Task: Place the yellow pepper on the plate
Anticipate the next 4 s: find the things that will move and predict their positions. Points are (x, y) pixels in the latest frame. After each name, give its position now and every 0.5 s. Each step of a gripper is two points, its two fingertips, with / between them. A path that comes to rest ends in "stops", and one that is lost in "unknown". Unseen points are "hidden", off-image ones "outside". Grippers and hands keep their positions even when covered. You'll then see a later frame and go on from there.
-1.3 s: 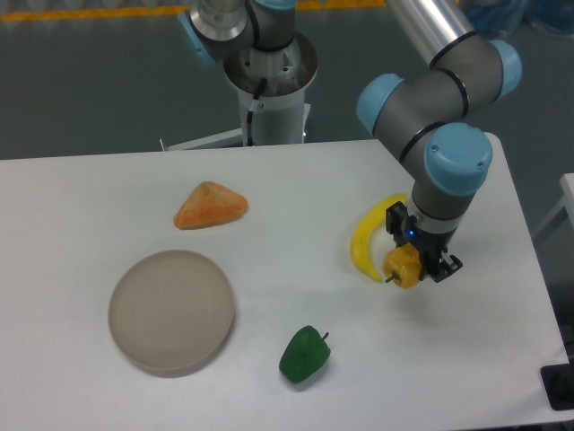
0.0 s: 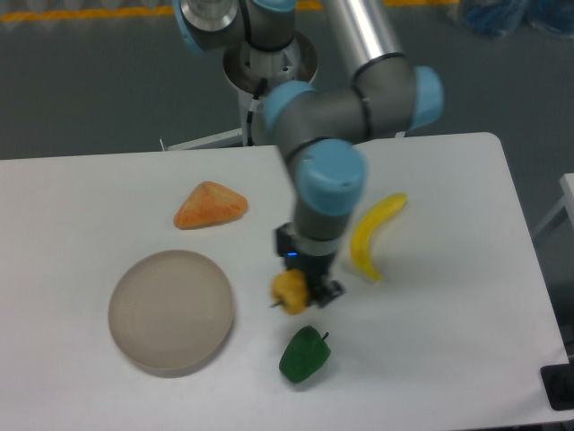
yellow pepper: (295, 291) (205, 289) (167, 295) (162, 293) stops
gripper: (301, 294)/(294, 284) (208, 291)/(201, 281) (175, 306)/(159, 281) (177, 315)/(151, 276) (262, 318)/(225, 283) (383, 304)/(345, 268) (447, 276)/(412, 238) (452, 273)/(416, 235) (448, 275)/(413, 237)

